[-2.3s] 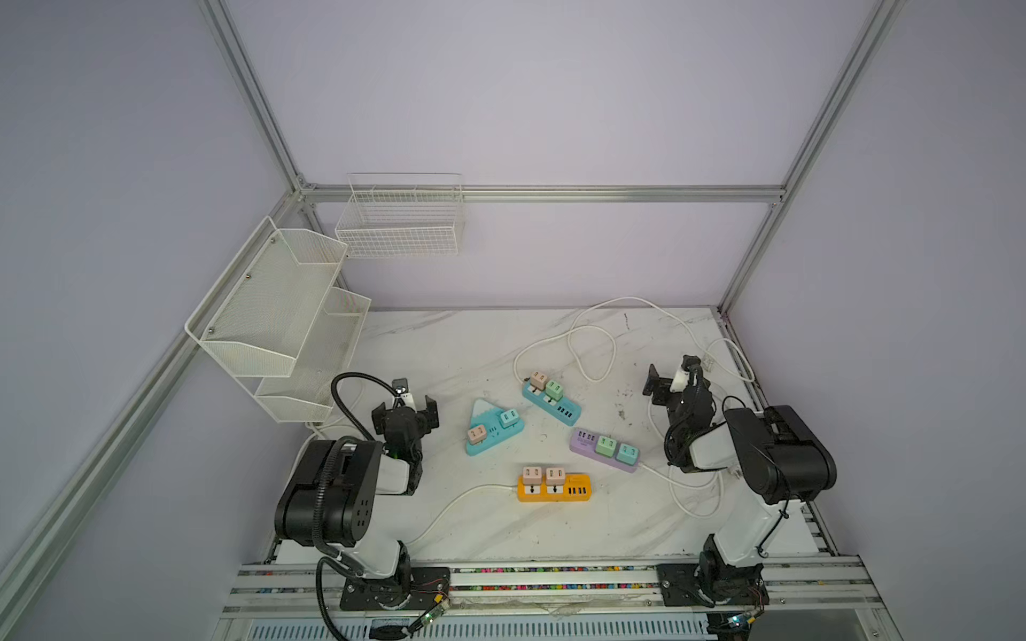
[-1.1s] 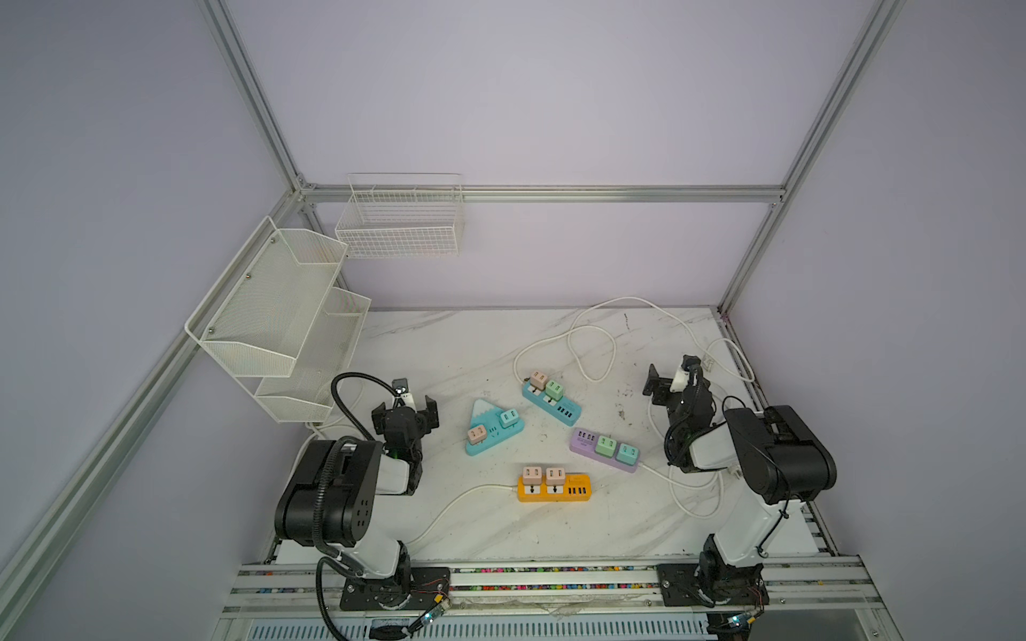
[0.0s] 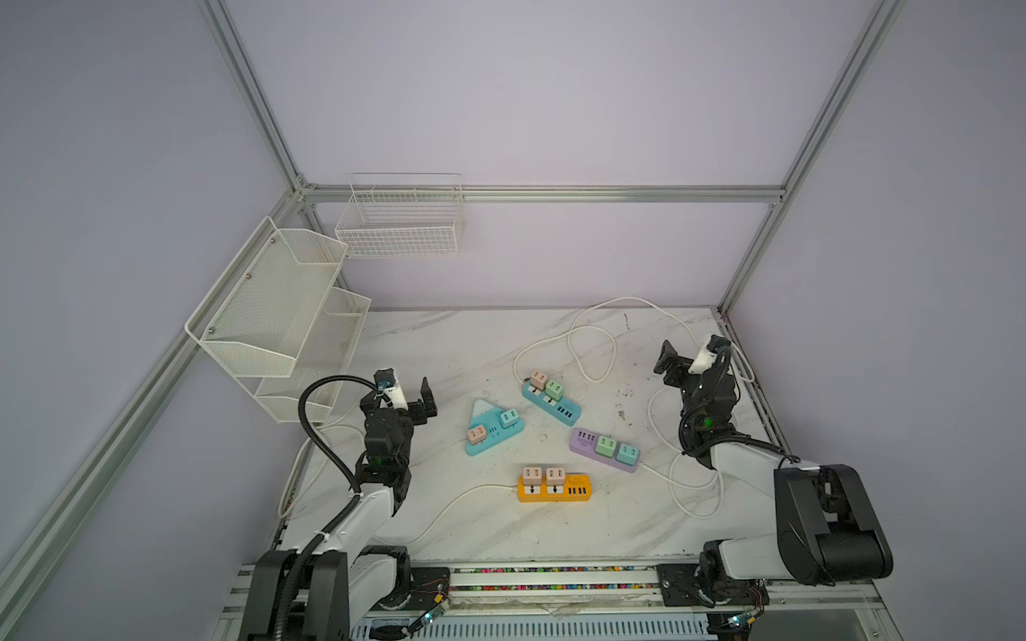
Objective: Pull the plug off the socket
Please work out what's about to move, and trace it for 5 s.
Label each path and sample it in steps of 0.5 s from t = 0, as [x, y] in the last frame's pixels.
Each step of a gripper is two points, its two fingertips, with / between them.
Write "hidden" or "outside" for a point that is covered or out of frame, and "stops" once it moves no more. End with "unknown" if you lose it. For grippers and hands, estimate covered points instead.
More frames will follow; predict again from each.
orange power strip: [553, 487] [553, 487] [553, 487] [553, 487] [553, 487] [553, 487] [553, 487] [541, 487] [524, 487] [511, 487] [512, 487]
pink plug: [555, 476] [555, 476] [555, 476] [555, 476] [555, 476] [555, 476] [555, 476] [541, 475] [524, 474] [511, 473] [511, 473]
pink plug: [532, 476] [532, 476] [532, 476] [532, 476] [532, 476] [532, 476] [532, 476] [519, 473] [502, 470] [491, 468] [491, 468]
robot's left gripper: [382, 385]/[425, 379] [385, 415]/[419, 394] [428, 425]/[458, 408] [462, 447]/[494, 436] [478, 465]/[511, 457] [477, 480]/[509, 474] [490, 494]/[512, 489] [501, 490]/[517, 486] [480, 487]/[495, 482] [468, 494]/[483, 488] [465, 493]/[480, 486]
robot's right gripper: [666, 343]/[704, 352] [670, 348]/[699, 366] [641, 363]/[669, 377] [598, 400]/[629, 406] [577, 440]/[608, 442] [572, 477]/[605, 479] [573, 484]/[597, 486] [566, 490]/[583, 491] [538, 500]/[554, 499] [530, 489]/[551, 482] [519, 468]/[542, 453]

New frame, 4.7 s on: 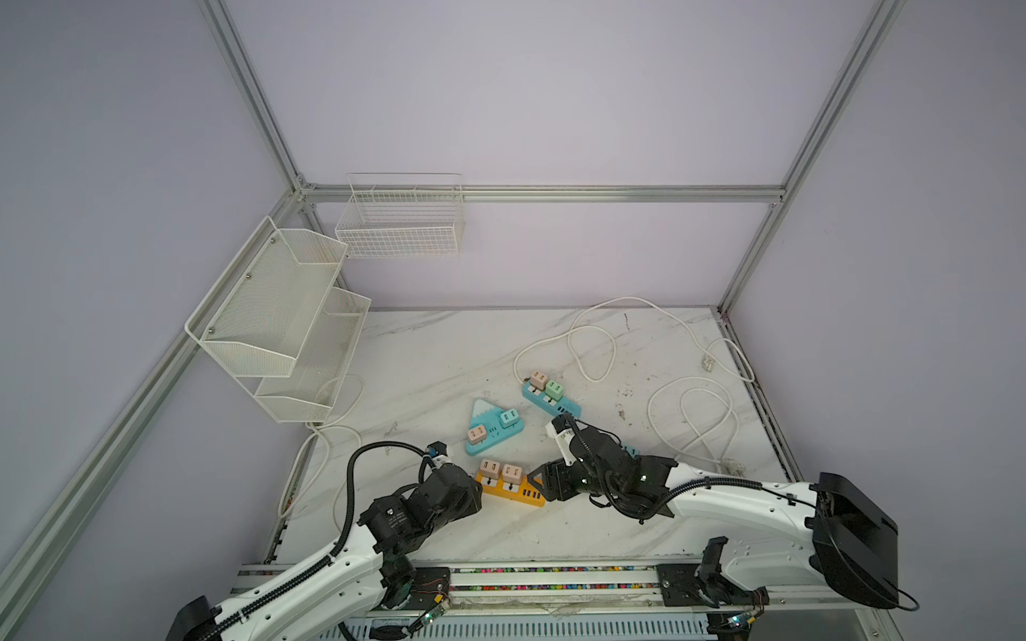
robot's right gripper: [528, 479]/[550, 470] [516, 465]/[538, 449] [506, 478]/[526, 457] [504, 488]/[519, 470] [502, 495]/[514, 482] stops

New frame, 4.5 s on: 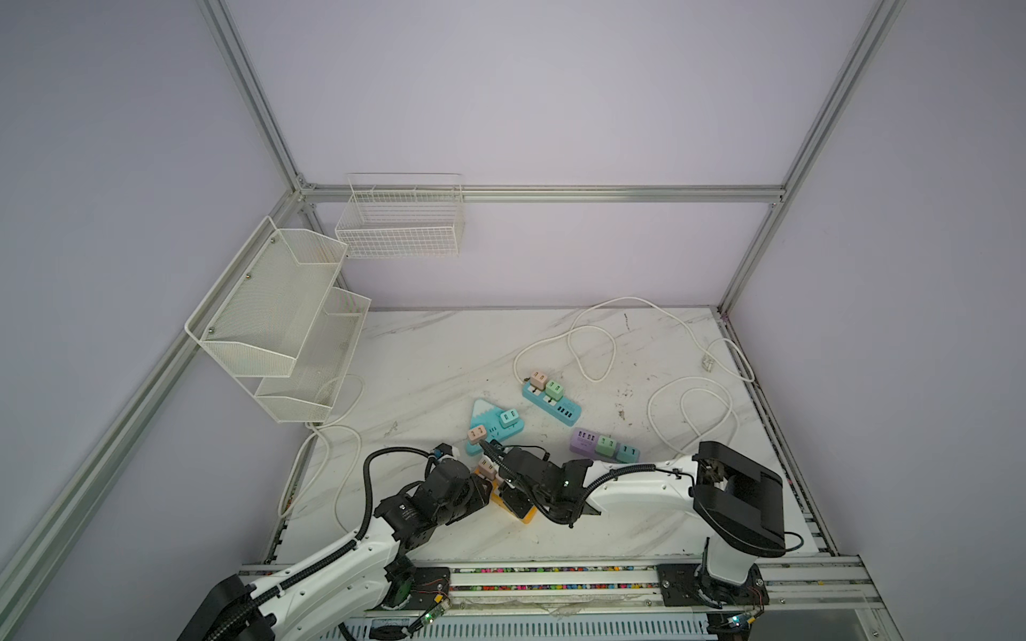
pink plug: [503, 481] [503, 481] [503, 481] [507, 479] [517, 473] [534, 455] [551, 471] stops
robot's left gripper: [478, 495]/[489, 488] [478, 495]/[489, 489] [478, 496]/[489, 490] [478, 496]/[489, 490] [478, 496]/[489, 490] [473, 496]/[489, 490] [472, 490]/[492, 484] [470, 485]/[491, 478] [469, 483]/[492, 476] [467, 474]/[491, 467] [459, 472]/[484, 465]
robot's right gripper: [501, 490]/[509, 480] [501, 490]/[509, 480] [501, 489]/[509, 479] [501, 485]/[510, 475] [508, 478]/[517, 469] [523, 467]/[533, 461] [542, 477]/[552, 475] [545, 481]/[554, 480] [540, 477]/[554, 477] [544, 474]/[567, 474] [538, 467]/[562, 464]

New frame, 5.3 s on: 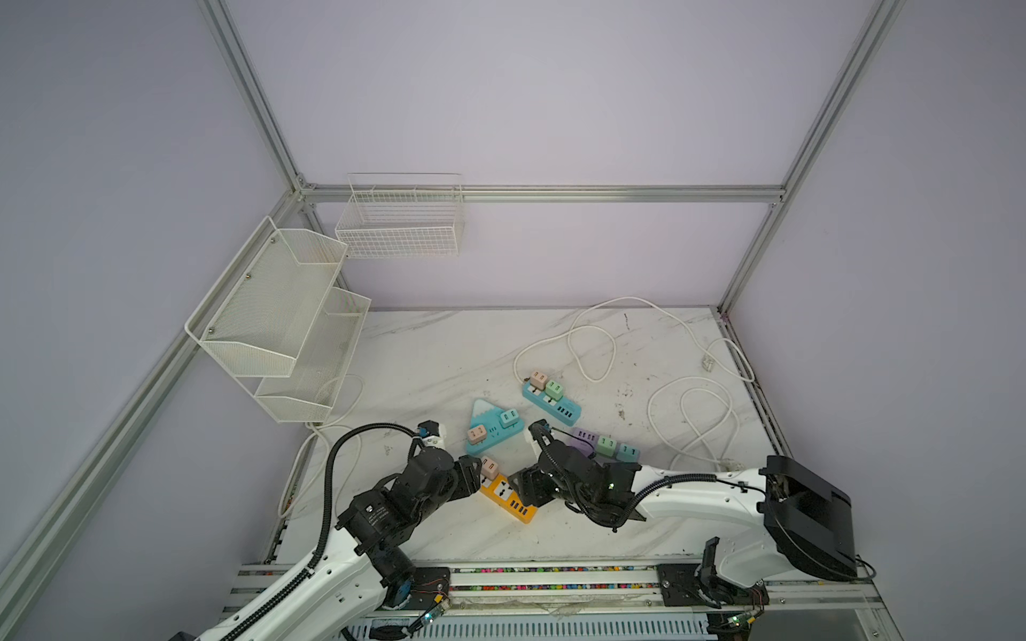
robot's left gripper: [456, 469]/[481, 462] [454, 468]/[477, 461] [452, 483]/[470, 476] [460, 484]/[474, 476] [466, 484]/[477, 477] stops
robot's right gripper: [510, 479]/[535, 468] [494, 498]/[517, 477] [487, 492]/[511, 471] [479, 475]/[500, 458] [479, 472]/[495, 458] stops

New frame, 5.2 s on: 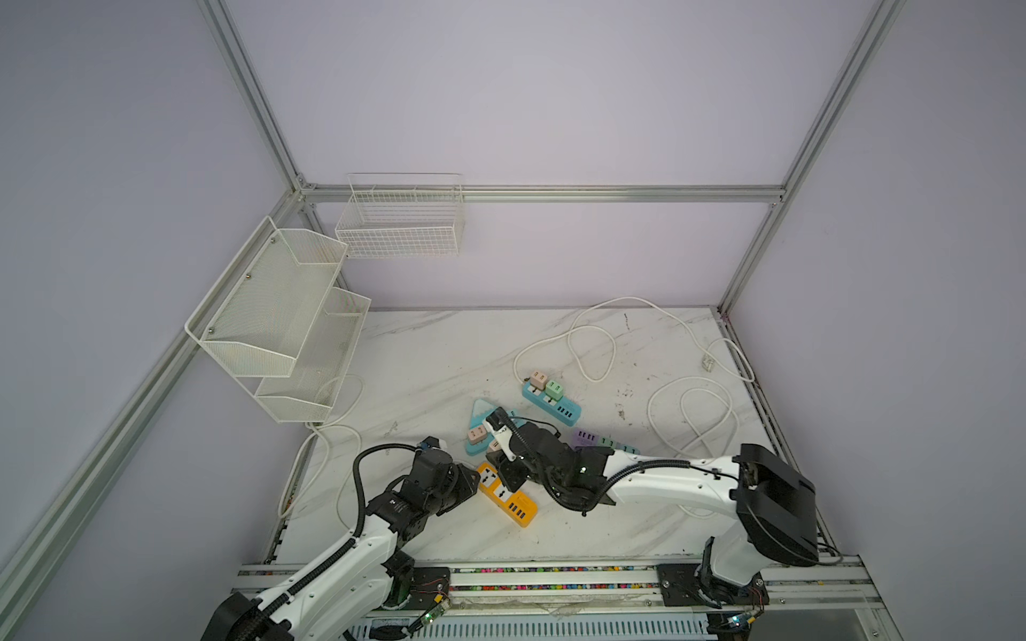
pink plug: [500, 457] [540, 439] [567, 474] [570, 494] stops
robot's left gripper: [471, 485]/[479, 480] [473, 479]/[485, 472] [494, 474]/[508, 469] [502, 470]/[517, 466] [499, 465]/[516, 460] [498, 465]/[516, 460] [489, 460]/[510, 456] [473, 454]/[497, 450] [449, 454]/[474, 447] [441, 458]/[467, 449] [439, 460]/[468, 451]
robot's right gripper: [489, 456]/[498, 447] [529, 447]/[538, 441] [558, 478]/[567, 476] [563, 498]/[573, 498] [561, 502]/[571, 501] [558, 498]/[579, 497] [550, 481]/[575, 477] [511, 455]/[536, 442] [489, 436]/[511, 416] [500, 429]/[517, 402] [504, 425]/[513, 398]

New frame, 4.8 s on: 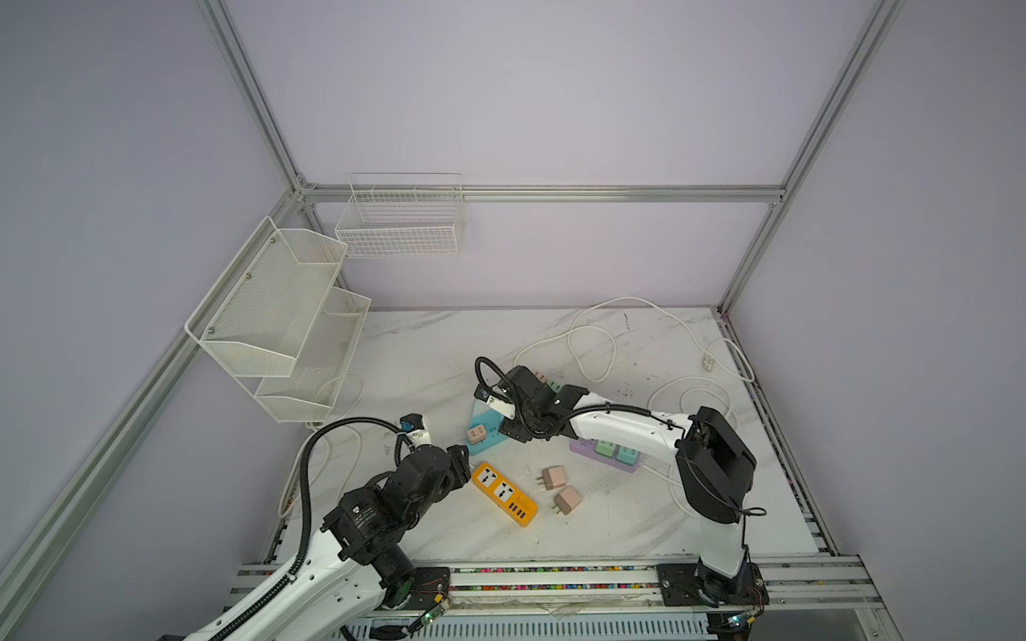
robot's left gripper: [441, 458]/[467, 449] [433, 462]/[465, 451] [429, 462]/[465, 449] [431, 459]/[466, 446] [435, 451]/[466, 436] [444, 450]/[471, 435] [464, 442]/[482, 428] [480, 447]/[494, 435] [488, 443]/[499, 432] stops
robot's right gripper: [505, 426]/[516, 398] [502, 428]/[508, 406] [501, 429]/[506, 412] [506, 430]/[513, 416] [503, 440]/[514, 429] stops

